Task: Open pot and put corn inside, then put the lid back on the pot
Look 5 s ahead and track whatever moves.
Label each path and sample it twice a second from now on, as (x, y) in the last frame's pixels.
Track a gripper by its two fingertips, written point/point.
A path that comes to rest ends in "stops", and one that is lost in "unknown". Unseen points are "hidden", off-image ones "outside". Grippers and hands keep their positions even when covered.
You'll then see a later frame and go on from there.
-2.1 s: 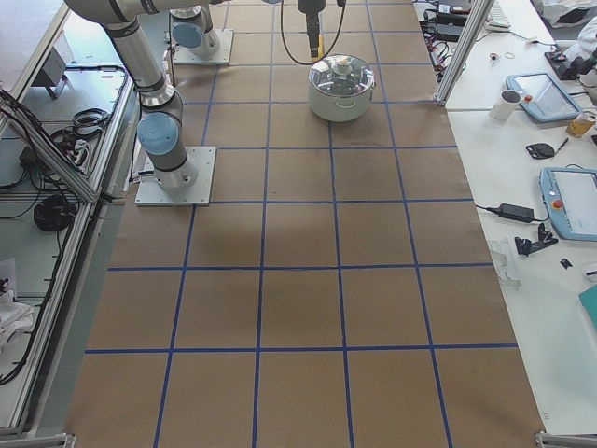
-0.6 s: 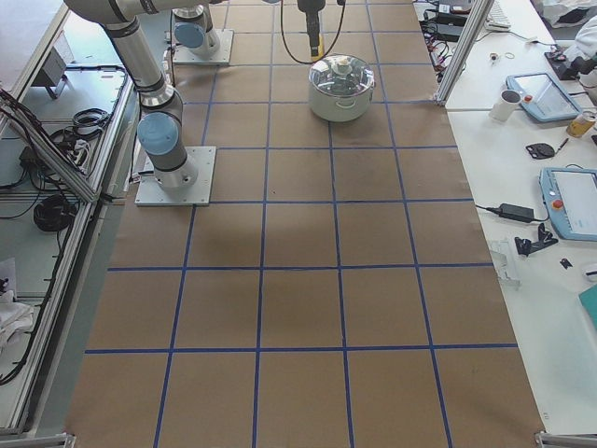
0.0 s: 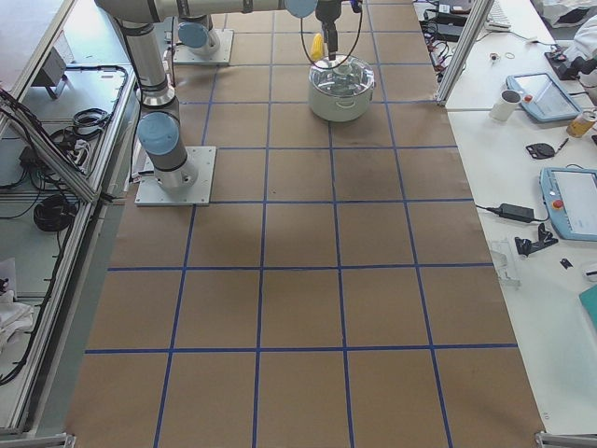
glass pot lid: (341, 74) (341, 74) (341, 74) (341, 74) (342, 74) (342, 73) (342, 73) (339, 71) (335, 69) (330, 68) (328, 68)
robot's left gripper: (320, 0)/(335, 7) (309, 9)/(328, 16) (310, 19)/(330, 25) (312, 29)/(331, 31) (312, 41)/(331, 42) (306, 46)/(325, 48) (307, 51)/(320, 53) (306, 48)/(314, 50) (315, 22)/(322, 24) (326, 11)/(334, 12) (332, 27)/(341, 27)
robot's right gripper: (331, 45)/(335, 61) (349, 48)/(353, 63) (348, 60)/(351, 75) (348, 62)/(350, 76) (347, 63)/(348, 75) (345, 66)/(346, 75) (346, 66)/(346, 74) (349, 55)/(349, 63) (348, 52)/(348, 62) (338, 55)/(337, 65) (332, 57)/(331, 67)

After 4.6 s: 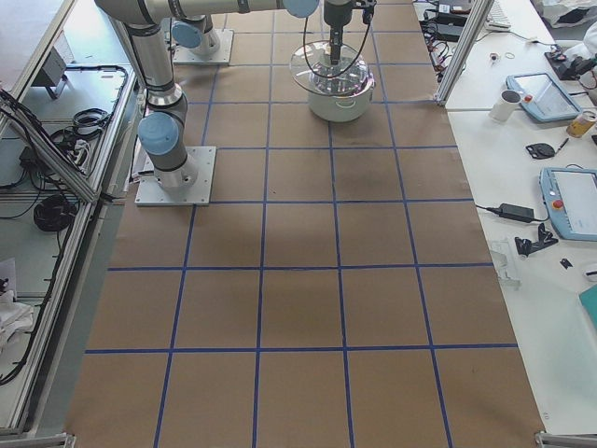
yellow corn cob: hidden hidden hidden (350, 66) (352, 76) (349, 82) (344, 87) stops
robot's left gripper: (328, 13)/(335, 14) (333, 32)/(342, 32) (340, 61)/(348, 60) (345, 73)/(353, 72) (346, 77)/(354, 76) (346, 81)/(354, 80) (340, 80)/(357, 78) (338, 67)/(360, 64) (336, 46)/(359, 45) (331, 25)/(353, 26) outside/(338, 4)

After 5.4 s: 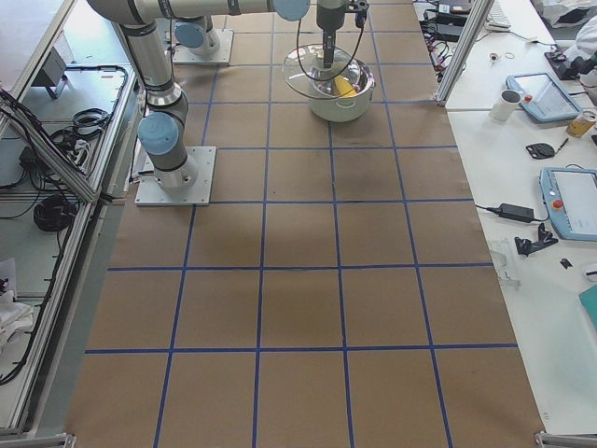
glass pot lid: (321, 71) (331, 66) (335, 64) (336, 64) (337, 65) (338, 67) (339, 70) stops
robot's right gripper: (328, 59)/(328, 69) (334, 57)/(335, 67) (341, 52)/(342, 61) (339, 53)/(339, 61) (340, 56)/(341, 63) (340, 57)/(341, 65) (343, 61)/(344, 69) (345, 63)/(346, 71) stops

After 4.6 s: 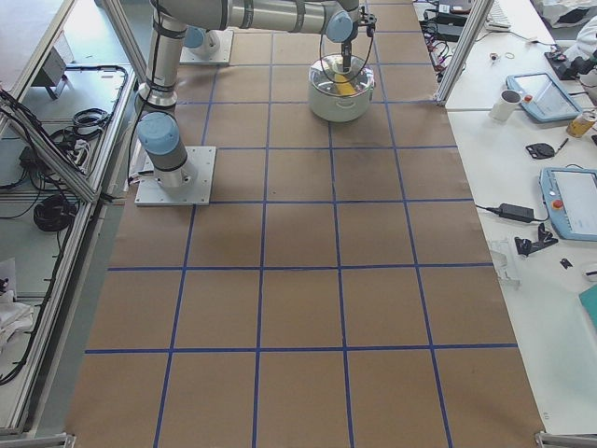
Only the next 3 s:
robot's right gripper: (346, 65)/(346, 73) (346, 66)/(346, 74) (346, 61)/(347, 75) (348, 52)/(348, 68) (326, 44)/(327, 60) (315, 44)/(315, 61) (314, 44)/(315, 61)

